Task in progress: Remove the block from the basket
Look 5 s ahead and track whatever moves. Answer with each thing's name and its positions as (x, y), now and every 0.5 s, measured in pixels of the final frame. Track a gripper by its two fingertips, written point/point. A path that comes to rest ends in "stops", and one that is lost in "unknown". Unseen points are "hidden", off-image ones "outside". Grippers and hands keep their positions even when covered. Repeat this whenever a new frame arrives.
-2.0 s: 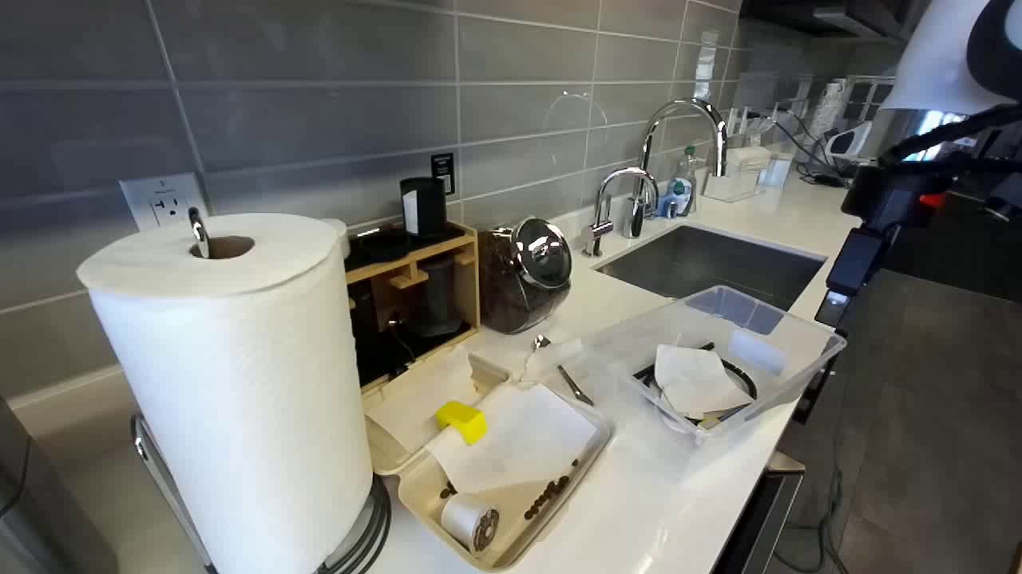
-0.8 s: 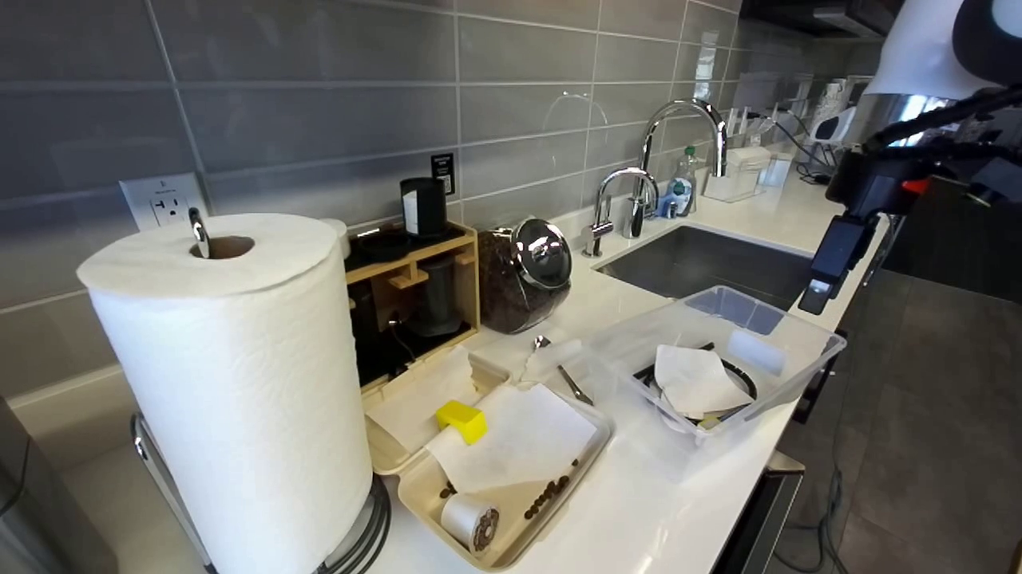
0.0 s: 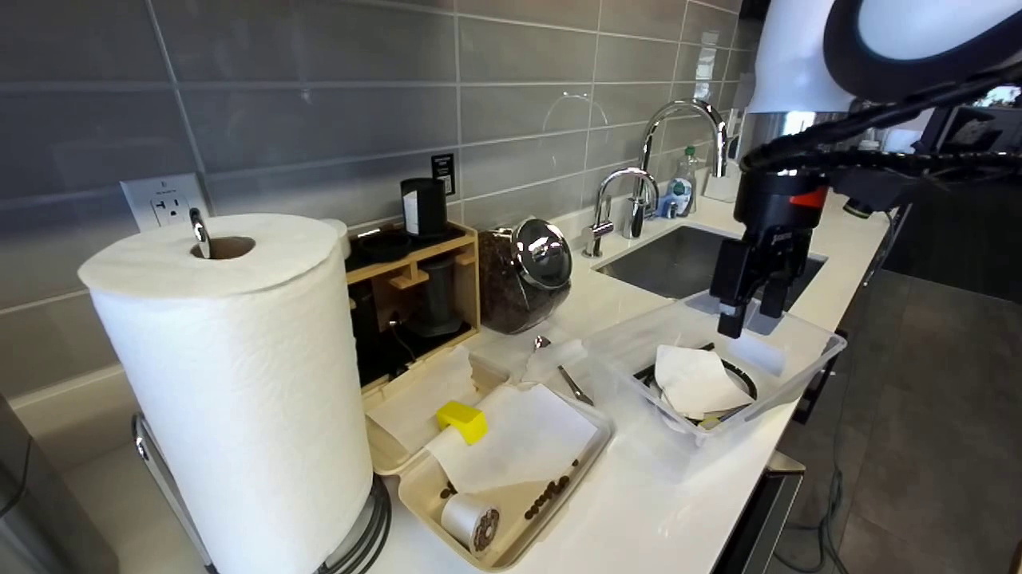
gripper: (768, 316)/(731, 335) (748, 344)/(709, 366) (740, 347)/(702, 370) (737, 377)/(701, 403) (738, 403)/(707, 426) (734, 415)/(704, 436) (726, 418)/(696, 435) (725, 417)/(695, 432) (720, 420)/(699, 431) stops

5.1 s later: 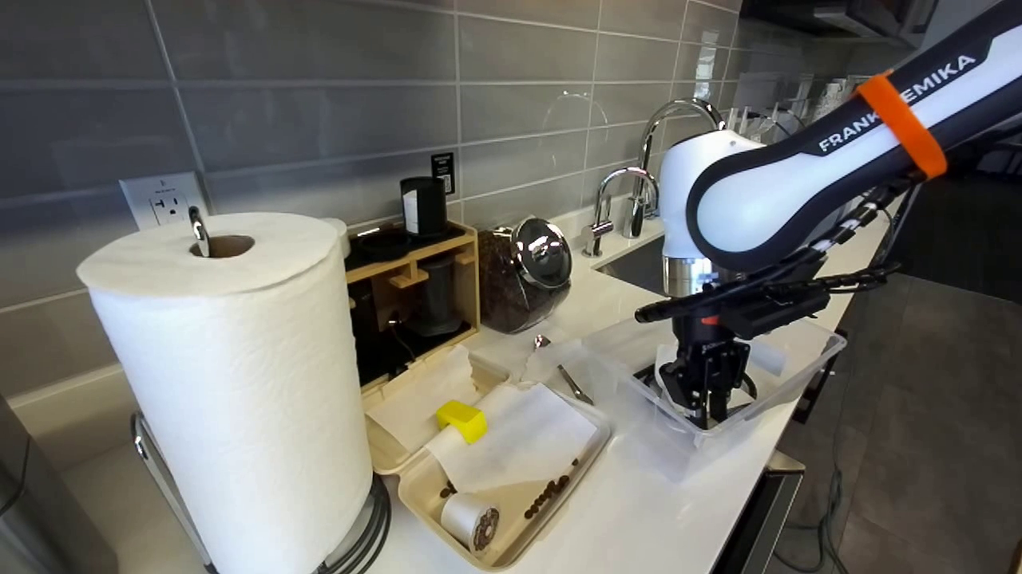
small pale wooden block: (712, 424) (714, 421) (719, 383) (689, 320) (627, 294) (564, 302) (540, 303) (502, 302) (460, 319) (456, 344) (452, 368)
gripper: (718, 422)/(702, 431) (720, 415)/(704, 424) (731, 374)/(714, 381) (701, 305)/(685, 312) (642, 277)/(626, 286) (576, 284)/(561, 296) (559, 287)/(545, 299) (509, 279)/(494, 292) (467, 303)/(453, 316) (454, 330)/(441, 344) (458, 353)/(446, 367)

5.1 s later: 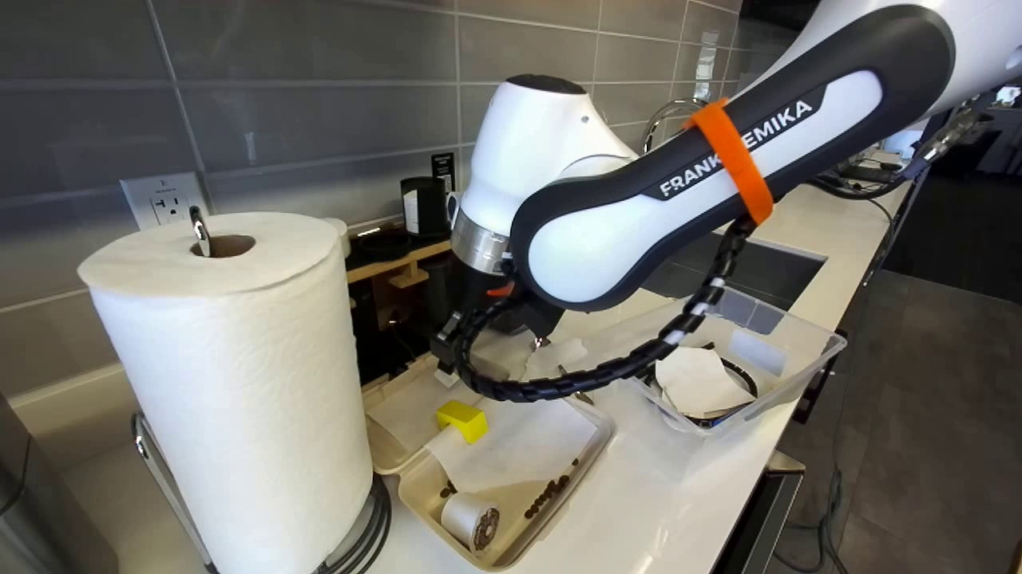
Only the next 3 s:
small pale wooden block: (452, 371) (460, 380) (462, 385) stops
gripper: (459, 354)/(448, 368) (470, 358)/(458, 372) (471, 360)/(460, 374) (475, 357)/(459, 378) (480, 329)/(448, 364) (507, 328)/(472, 362) (584, 323)/(552, 360)

